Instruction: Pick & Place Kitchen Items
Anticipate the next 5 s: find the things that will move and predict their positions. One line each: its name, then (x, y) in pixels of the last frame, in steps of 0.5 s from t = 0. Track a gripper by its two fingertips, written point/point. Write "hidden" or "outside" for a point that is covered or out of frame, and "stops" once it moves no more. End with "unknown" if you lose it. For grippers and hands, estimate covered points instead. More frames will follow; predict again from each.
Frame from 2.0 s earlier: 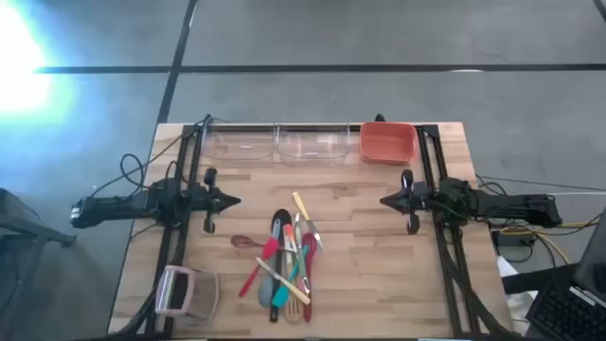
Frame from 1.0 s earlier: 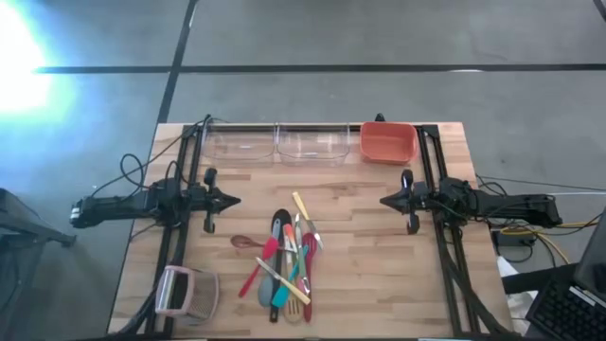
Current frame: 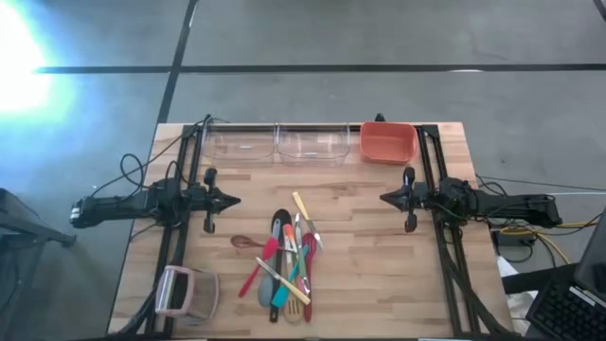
robot's right gripper: (379, 198)/(379, 198) (423, 171)/(423, 171) (396, 168)/(396, 168) (354, 184)/(354, 184) (358, 222)/(358, 222) (332, 238)/(332, 238) (327, 243)/(328, 241) (313, 263)/(319, 255) (301, 272)/(308, 265) (299, 266)/(307, 260) (299, 265)/(307, 259)

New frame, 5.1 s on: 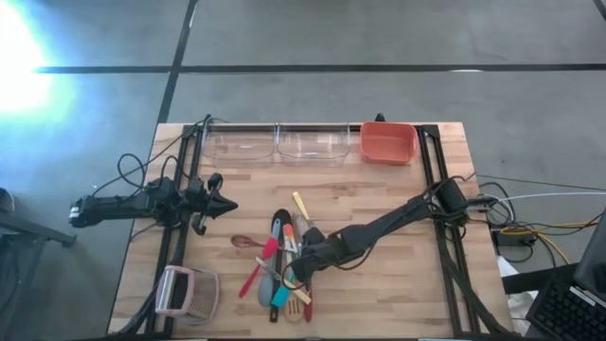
green-handled knife: (300, 246) (300, 245) (300, 245) (300, 248) (300, 251) (301, 250) (312, 246) (341, 224) (374, 187) (382, 143) (392, 134)
robot's right gripper: (300, 264)/(308, 259) (299, 262)/(306, 258) (301, 262)/(309, 257) (303, 265)/(308, 261) (306, 263)/(307, 263) (310, 259)/(310, 258) (321, 246)/(322, 245) (355, 215)/(356, 215) (383, 183)/(384, 182) (396, 155)/(397, 154) (411, 142)/(411, 142)

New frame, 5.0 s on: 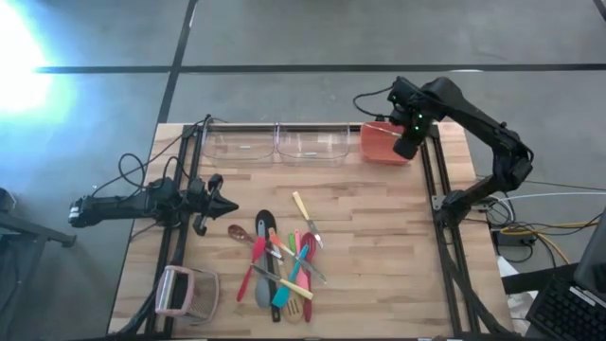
green-handled knife: (392, 134) (391, 143) (391, 143) (390, 142) (390, 142) (388, 143) stops
robot's right gripper: (411, 142)/(411, 142) (420, 150)/(420, 150) (410, 148)/(411, 148) (404, 147)/(405, 147) (403, 151)/(403, 151) (400, 153)/(402, 151) (401, 149)/(404, 145) (402, 142)/(407, 136) (392, 149)/(396, 143) (382, 166)/(385, 161) (361, 186)/(362, 181)

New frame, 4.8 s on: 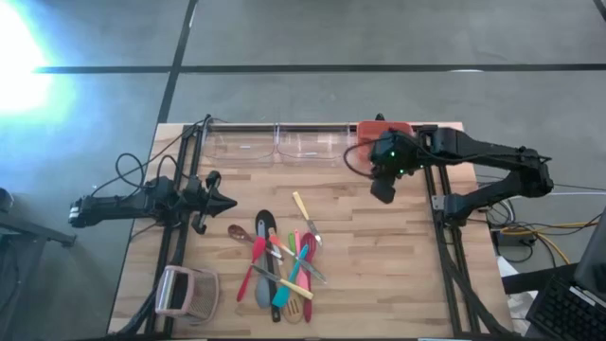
robot's left gripper: (241, 205)/(241, 206) (241, 205)/(241, 205) (241, 206)/(241, 207) (232, 204)/(232, 204) (232, 207)/(232, 209) (235, 211)/(237, 216) (236, 223)/(239, 228) (243, 238)/(247, 243) (242, 244)/(247, 249) (246, 252)/(252, 258) (245, 253)/(253, 260)
robot's right gripper: (369, 179)/(370, 174) (351, 204)/(351, 200) (343, 227)/(343, 223) (336, 236)/(336, 232) (329, 239)/(328, 236) stops

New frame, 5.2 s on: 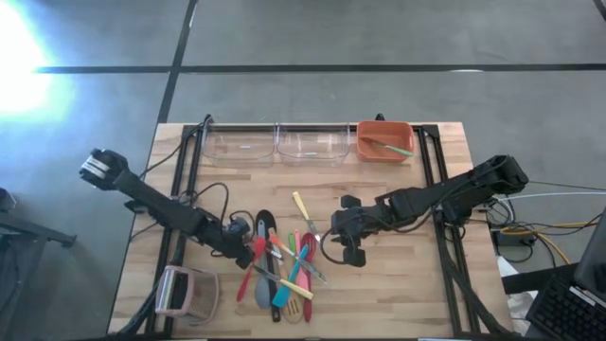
small red spatula: (252, 266) (252, 266) (252, 266) (250, 265) (248, 263) (247, 262) (254, 243) (265, 210) (276, 176) (290, 146) (303, 129)
robot's left gripper: (246, 252)/(254, 259) (251, 253)/(260, 260) (253, 254)/(262, 260) (255, 254)/(258, 258) (258, 257)/(259, 257) (259, 256)/(260, 257) (266, 236)/(266, 237) (274, 204)/(274, 205) (286, 168)/(286, 169) (303, 140)/(303, 142) (311, 124)/(311, 125)
robot's right gripper: (332, 241)/(332, 236) (332, 240)/(332, 236) (333, 241)/(333, 236) (333, 240)/(333, 236) (333, 241)/(333, 236) (333, 241)/(333, 236) (333, 241)/(333, 236) (333, 241)/(333, 236) (335, 233)/(335, 230) (348, 222)/(349, 219) (362, 207)/(363, 204)

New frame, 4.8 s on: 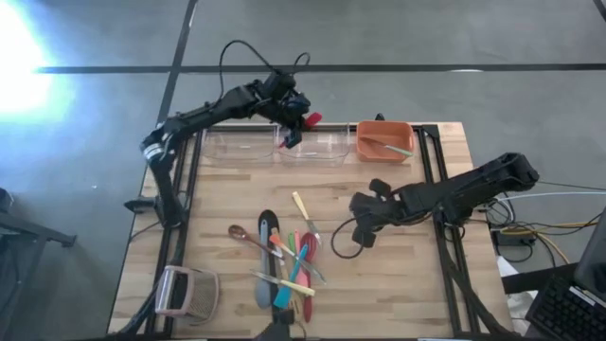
small red spatula: (301, 130) (307, 128) (307, 132) (306, 135) (308, 141) (310, 145) stops
robot's left gripper: (309, 126)/(309, 127) (315, 126)/(315, 127) (315, 129)/(315, 130) (315, 132)/(315, 133) (319, 138)/(319, 139) (319, 146)/(319, 147) (320, 145)/(321, 148) (318, 131)/(319, 137) (303, 117)/(304, 123) (266, 131)/(266, 135) (244, 155)/(245, 158)
robot's right gripper: (355, 213)/(356, 211) (364, 202)/(365, 199) (367, 200)/(368, 197) (366, 198)/(368, 195) (366, 196)/(367, 193) (366, 196)/(367, 194) (367, 198)/(368, 195) (366, 198)/(367, 195) (364, 197)/(365, 195) (360, 196)/(361, 194) (355, 194)/(356, 191)

